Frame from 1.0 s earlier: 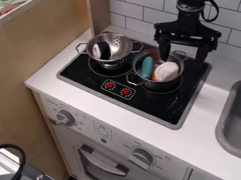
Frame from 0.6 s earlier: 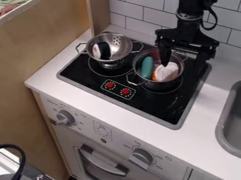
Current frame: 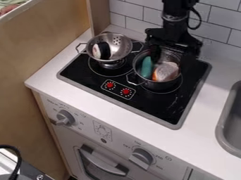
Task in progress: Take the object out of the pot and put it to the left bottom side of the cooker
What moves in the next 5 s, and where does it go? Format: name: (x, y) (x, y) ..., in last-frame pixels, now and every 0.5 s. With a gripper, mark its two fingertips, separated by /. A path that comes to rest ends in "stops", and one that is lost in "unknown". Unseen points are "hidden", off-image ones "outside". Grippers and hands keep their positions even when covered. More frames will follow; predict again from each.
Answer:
toy salmon nigiri sushi: (166, 72) (166, 72) (166, 72) (165, 71) (165, 70) (165, 69) (166, 69) (167, 68) (170, 68) (172, 67) (175, 66)
green toy cucumber: (147, 68) (147, 68) (148, 68) (149, 67) (150, 67) (151, 67) (152, 67) (153, 67) (155, 67) (157, 67) (159, 68)
steel pot with two handles: (158, 69) (158, 69) (158, 69) (159, 69) (160, 68) (160, 68) (161, 68) (162, 68) (163, 68) stops
black robot gripper: (155, 63)/(183, 74) (149, 61)/(175, 73) (148, 64)/(173, 75) (148, 64)/(173, 74) (148, 65)/(174, 74) (149, 66)/(175, 73) (150, 65)/(176, 73) (152, 64)/(177, 72) (156, 63)/(180, 70) (161, 62)/(182, 69) (166, 62)/(185, 67)

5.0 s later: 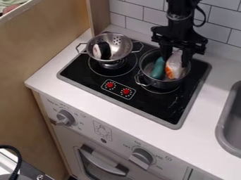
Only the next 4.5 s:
toy salmon nigiri sushi: (175, 66) (169, 57) (148, 50) (117, 48) (90, 51) (78, 60) (75, 69) (78, 74) (83, 81) (84, 84)
black robot gripper: (166, 62)/(185, 67) (159, 52)/(178, 58) (139, 45)/(156, 51) (109, 42)/(124, 50) (83, 46)/(96, 54) (71, 54)/(84, 63) (68, 62)/(82, 72) (70, 66)/(85, 75) (74, 61)/(94, 72) (77, 50)/(103, 62)

